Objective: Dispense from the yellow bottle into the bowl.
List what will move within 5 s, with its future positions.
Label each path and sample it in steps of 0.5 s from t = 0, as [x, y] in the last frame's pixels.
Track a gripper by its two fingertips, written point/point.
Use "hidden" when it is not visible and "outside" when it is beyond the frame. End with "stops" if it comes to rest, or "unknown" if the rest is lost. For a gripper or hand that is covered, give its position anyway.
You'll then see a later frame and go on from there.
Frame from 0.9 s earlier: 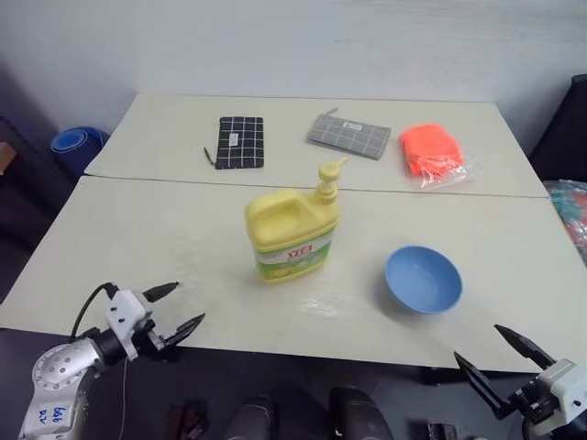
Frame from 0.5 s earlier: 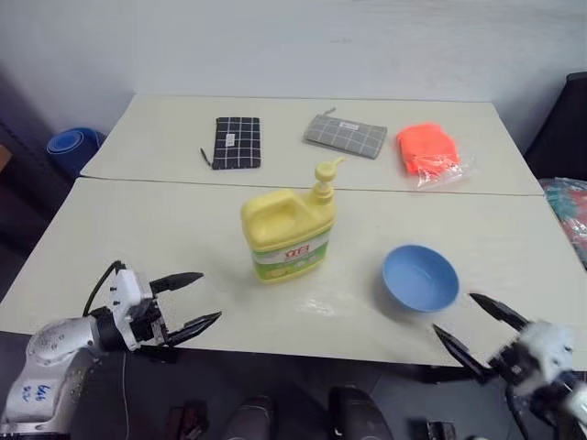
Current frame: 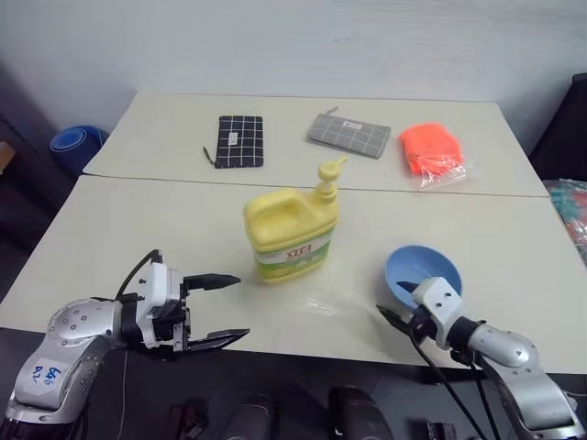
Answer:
blue bowl: [423, 280] [405, 221] [388, 163] [359, 151] [353, 153] stops
left gripper: [241, 280]/[250, 330] [286, 198]/[292, 225] [331, 115]/[333, 121] [343, 145]/[345, 150] [347, 153]/[348, 157] [342, 166]/[344, 170] [340, 170]/[342, 174] [351, 138]/[354, 141] [345, 144]/[347, 148] [340, 153]/[342, 156] [341, 157]/[343, 161]
right gripper: [376, 305]/[396, 282] [369, 251]/[383, 235] [361, 196]/[370, 187] [342, 185]/[350, 174] [338, 187]/[346, 175] stops

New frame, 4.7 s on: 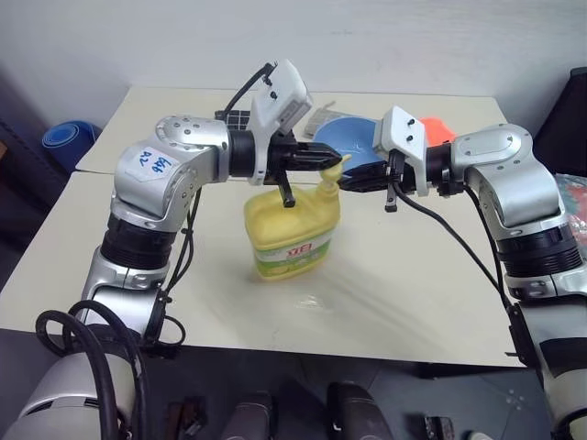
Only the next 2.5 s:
blue bowl: [350, 152] [353, 155] [355, 158] [376, 186] [398, 221] [419, 257]
left gripper: [340, 156]/[342, 159] [341, 158]/[343, 162] [342, 159]/[344, 164] [304, 188]/[308, 201] [258, 224]/[266, 249] [212, 260]/[224, 297]
right gripper: [336, 185]/[343, 173] [338, 186]/[346, 175] [340, 187]/[349, 177] [358, 216]/[365, 204] [378, 250]/[384, 235] [398, 284]/[403, 266]

